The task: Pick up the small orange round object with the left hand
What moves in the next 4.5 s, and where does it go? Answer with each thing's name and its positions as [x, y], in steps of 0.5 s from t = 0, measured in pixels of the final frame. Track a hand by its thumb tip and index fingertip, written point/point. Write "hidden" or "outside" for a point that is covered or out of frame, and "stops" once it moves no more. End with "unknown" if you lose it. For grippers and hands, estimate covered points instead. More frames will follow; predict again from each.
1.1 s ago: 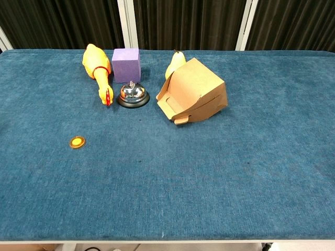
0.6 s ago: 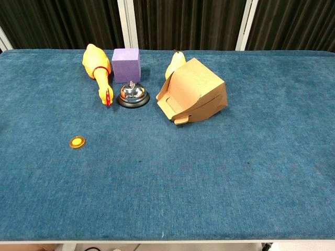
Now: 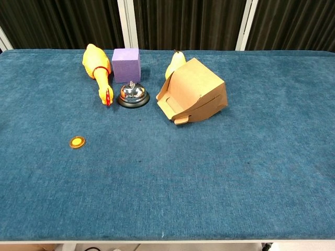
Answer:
small orange round disc: [77, 142] [77, 142] [77, 142] [77, 142] [77, 142] [77, 142] [77, 142] [76, 139] [70, 114] [59, 58]
left robot hand: outside outside outside [18, 152]/[37, 108] [52, 154]/[67, 119] [67, 153]/[78, 127] [73, 152]/[81, 131] [77, 147]/[82, 133] [71, 121]/[77, 108] [59, 64]/[66, 51]

